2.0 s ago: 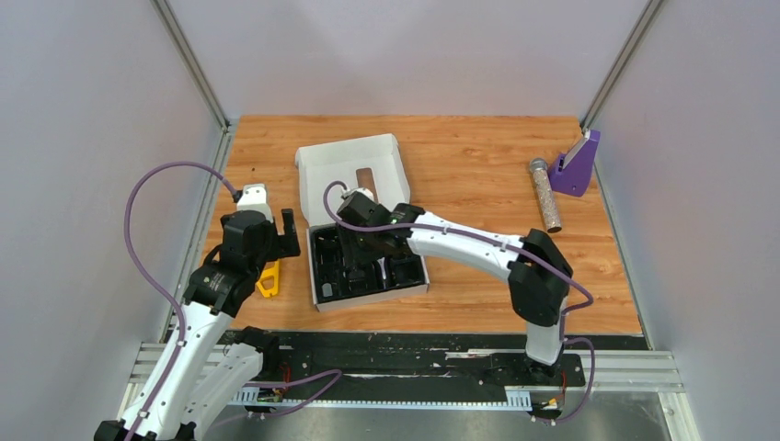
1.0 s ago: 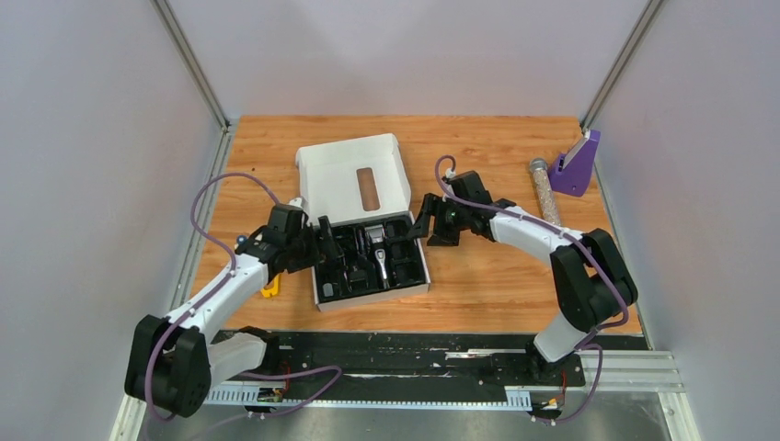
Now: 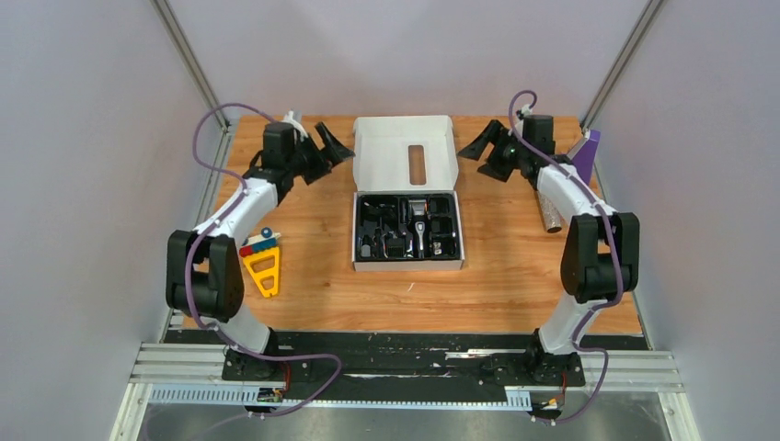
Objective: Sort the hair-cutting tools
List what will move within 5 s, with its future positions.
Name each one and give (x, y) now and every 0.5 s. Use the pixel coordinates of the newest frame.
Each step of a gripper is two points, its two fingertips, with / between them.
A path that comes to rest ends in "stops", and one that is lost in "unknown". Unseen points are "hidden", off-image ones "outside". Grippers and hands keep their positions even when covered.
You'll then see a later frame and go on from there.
white hair clipper box: (407, 195) (407, 195) (407, 193) (407, 200) (407, 207) (407, 219) (408, 231) (408, 243) (414, 249) stops
robot's left gripper: (332, 170)/(354, 155) (348, 161)/(367, 147) (366, 160)/(379, 147) (368, 147)/(381, 140) (358, 163)/(377, 167) (357, 185)/(381, 193) (354, 202)/(379, 213) (349, 216)/(375, 230) (358, 233)/(384, 258) (364, 250)/(385, 283) (372, 255)/(390, 293)
robot's right gripper: (461, 154)/(479, 168) (453, 146)/(470, 164) (439, 143)/(454, 159) (441, 141)/(456, 154) (438, 163)/(455, 170) (436, 193)/(456, 196) (437, 213)/(458, 216) (442, 216)/(463, 218) (442, 227)/(462, 225) (447, 233)/(466, 230) (454, 243)/(475, 243)

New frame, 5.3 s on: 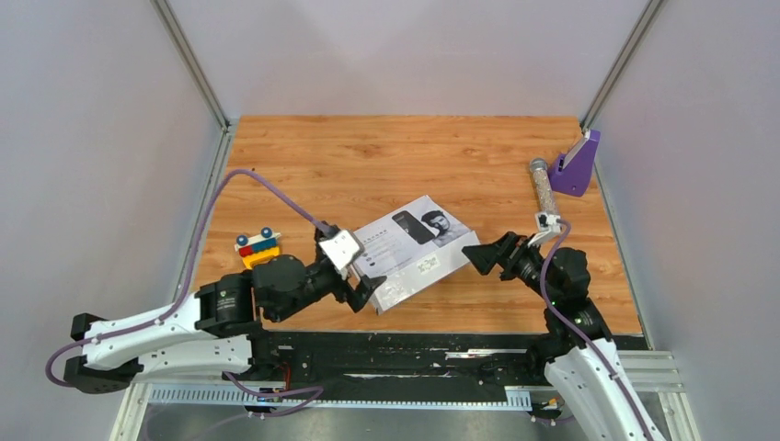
white hair clipper box: (409, 253) (409, 255) (409, 255) (415, 251) (414, 230) (411, 212) stops
robot's left gripper: (359, 242)/(386, 276) (308, 250)/(340, 244) (336, 254)/(360, 240) (344, 246)/(368, 230) (357, 201)/(379, 185) (350, 175)/(376, 167) (345, 215)/(373, 218) (352, 220)/(378, 225) (358, 223)/(383, 221) (348, 230)/(375, 230) (357, 240)/(383, 239)
robot's right gripper: (463, 248)/(485, 249) (464, 215)/(491, 222) (452, 202)/(477, 216) (439, 203)/(460, 220) (438, 177)/(457, 195) (449, 172)/(470, 189) (456, 206)/(478, 217) (450, 209)/(470, 216) (447, 202)/(467, 216) (452, 214)/(475, 228) (448, 221)/(469, 235)

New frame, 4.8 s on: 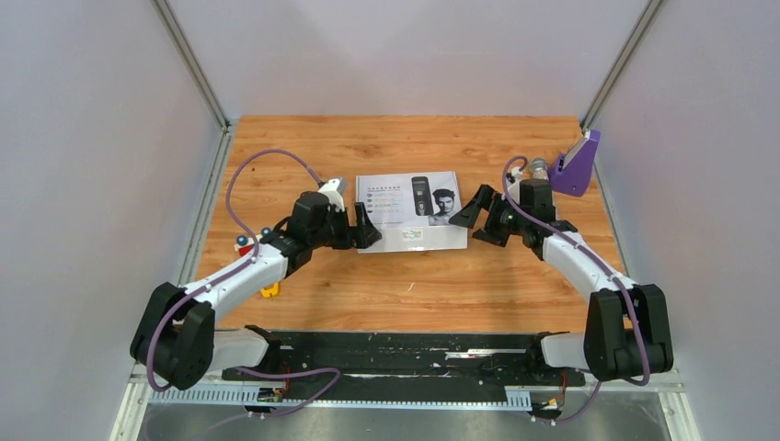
robot's left gripper: (354, 235)/(380, 235) (358, 242)/(384, 239) (361, 245)/(387, 240) (359, 251)/(385, 246) (358, 258)/(384, 252) (356, 258)/(382, 253) (349, 239)/(377, 242) (355, 229)/(383, 234) (357, 235)/(383, 238) (357, 240)/(382, 241) (356, 243)/(382, 242)

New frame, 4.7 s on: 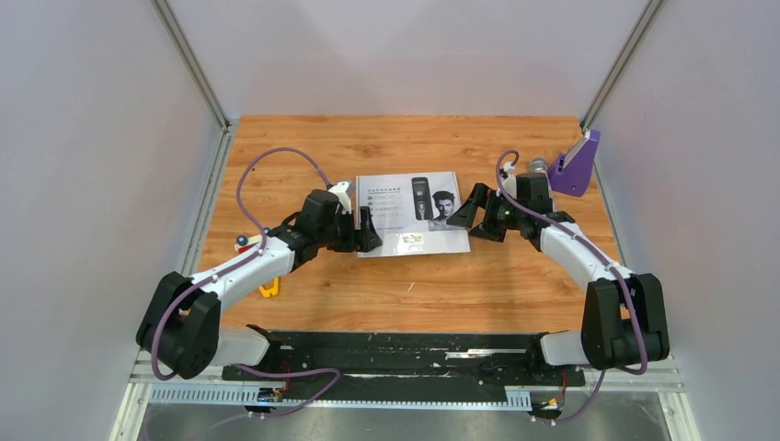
robot's left gripper: (356, 242)/(381, 242) (358, 244)/(383, 242) (357, 248)/(382, 246) (361, 251)/(385, 248) (360, 251)/(384, 247) (357, 253)/(382, 249) (349, 254)/(375, 252) (340, 266)/(367, 262) (339, 262)/(366, 255) (340, 210)/(369, 205) (365, 164)/(391, 165)
robot's right gripper: (448, 221)/(469, 231) (446, 221)/(466, 235) (447, 223)/(467, 237) (446, 224)/(466, 238) (446, 224)/(467, 238) (446, 229)/(467, 243) (450, 231)/(472, 244) (454, 247)/(477, 262) (460, 234)/(483, 251) (469, 228)/(486, 242) (471, 229)/(489, 242)

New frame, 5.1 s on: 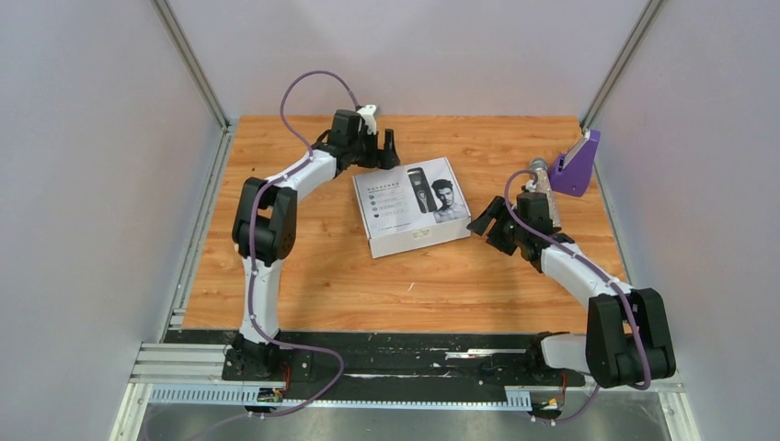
white hair clipper box: (412, 207) (413, 222) (413, 231) (411, 230) stops
robot's left gripper: (374, 159)/(399, 162) (374, 193)/(397, 193) (363, 201)/(386, 197) (376, 211)/(399, 206) (377, 211)/(399, 207) (369, 214)/(393, 209) (363, 229)/(387, 223) (366, 234)/(390, 227) (361, 233)/(386, 226) (305, 188)/(339, 185) (214, 197)/(258, 192)
robot's right gripper: (469, 226)/(487, 238) (466, 225)/(484, 238) (462, 212)/(484, 229) (452, 207)/(471, 223) (443, 193)/(460, 205) (444, 208)/(464, 223) (427, 254)/(446, 269) (413, 261)/(431, 277) (421, 248)/(443, 262) (488, 203)/(522, 217) (545, 194)/(587, 212)

